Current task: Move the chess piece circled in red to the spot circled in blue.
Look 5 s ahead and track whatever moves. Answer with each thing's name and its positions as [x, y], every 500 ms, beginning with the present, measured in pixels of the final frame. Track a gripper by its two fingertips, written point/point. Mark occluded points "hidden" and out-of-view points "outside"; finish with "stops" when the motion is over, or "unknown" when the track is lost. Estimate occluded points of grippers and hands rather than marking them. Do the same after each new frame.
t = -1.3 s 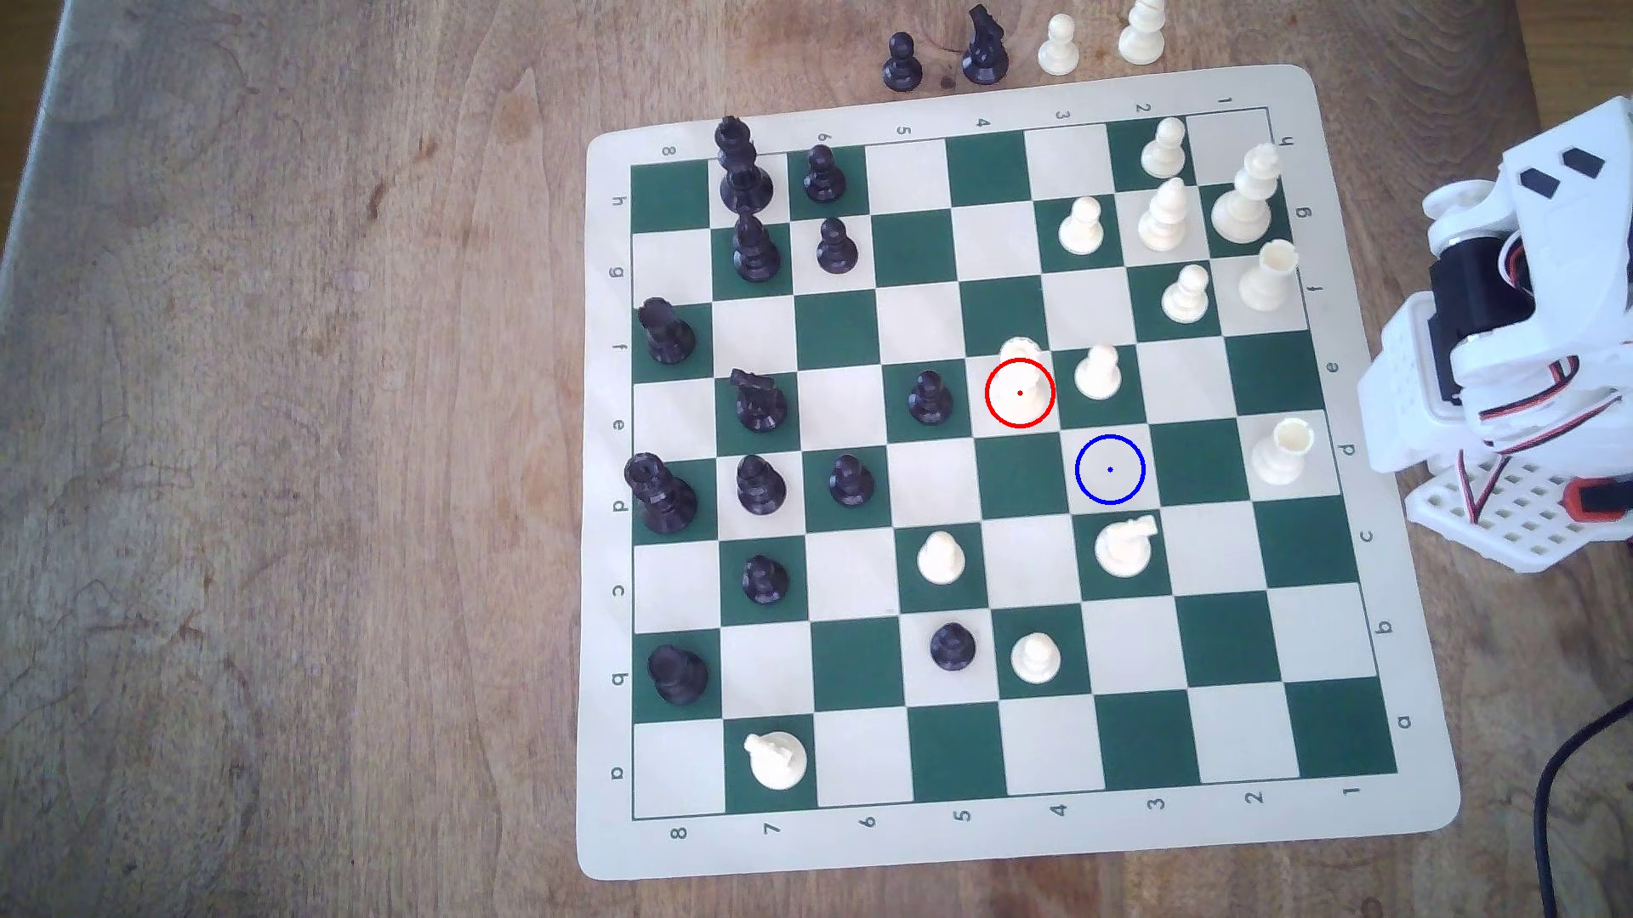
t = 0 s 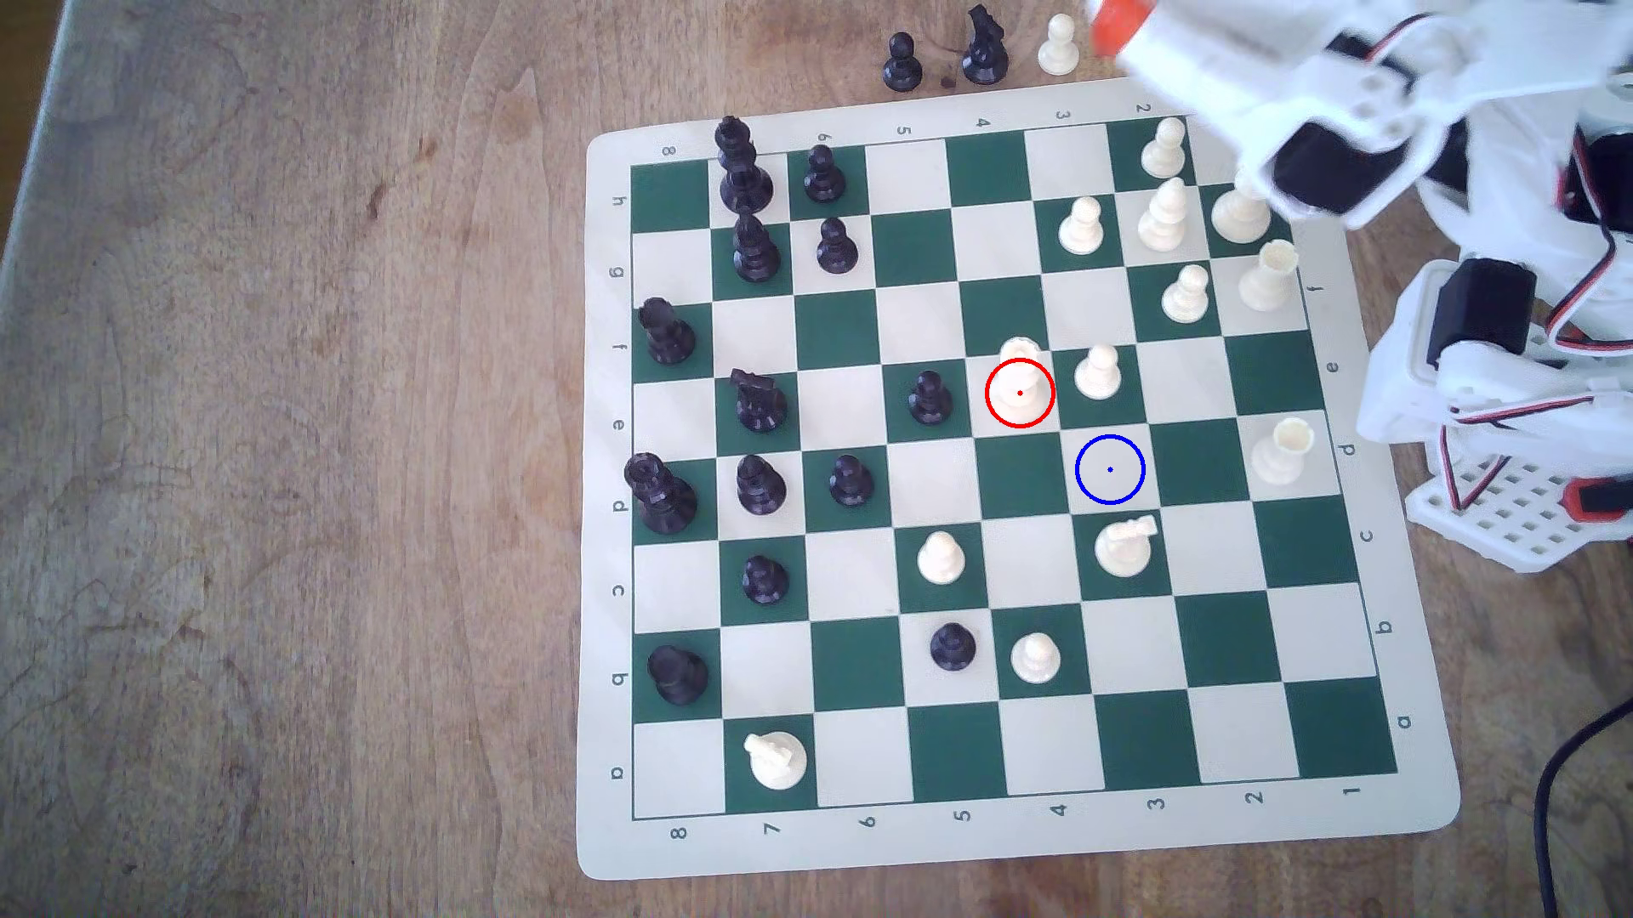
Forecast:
white chess piece: [1021, 380] [1021, 380] [1021, 380] [1021, 380] [1021, 380] [1021, 380] [1021, 380] [1021, 381] [1021, 372] [1033, 347] [1118, 441]
gripper: [1054, 35]/[1059, 21] [1068, 289]/[1068, 282] [1029, 278]/[1039, 245] [1022, 293]/[1041, 246] [1015, 326]/[1033, 277] [1010, 367]/[1023, 318] [995, 371]/[1007, 325] [995, 385]/[1003, 351] [1001, 391]/[1005, 367] [1033, 348]/[1037, 323] [1117, 446]/[1115, 421]

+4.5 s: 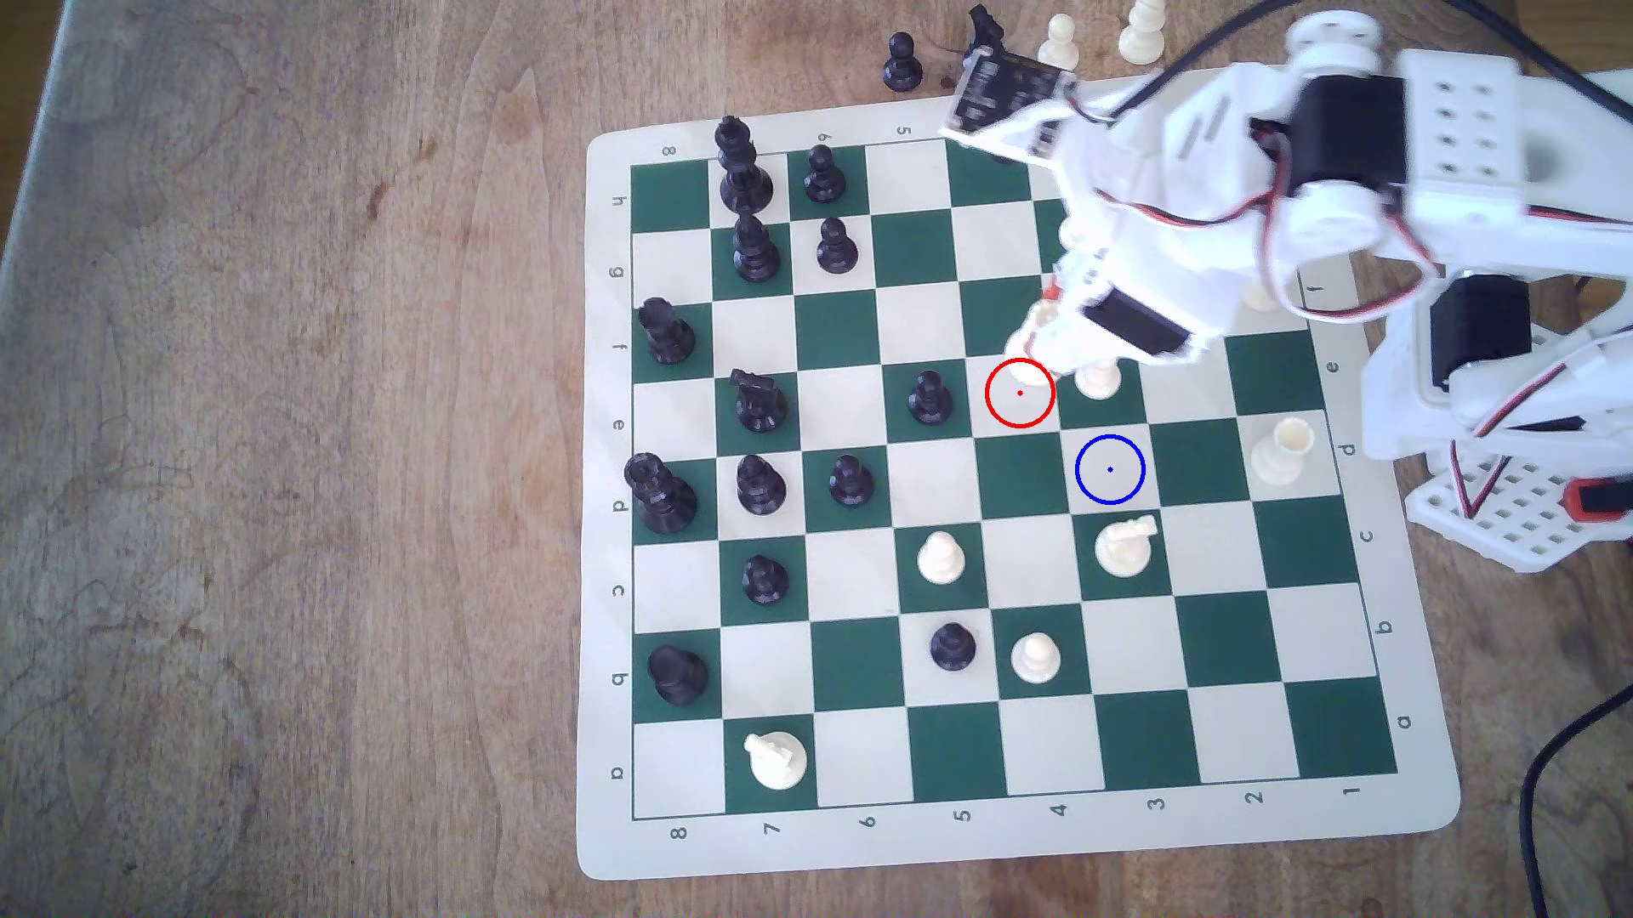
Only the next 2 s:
white chess piece: [1033, 347] [1118, 441] [1115, 451] stops
gripper: [1033, 348]/[1037, 323] [1117, 446]/[1115, 421] [1115, 470]/[1112, 445] [1113, 462]/[1111, 437] [1112, 460]/[1109, 418]

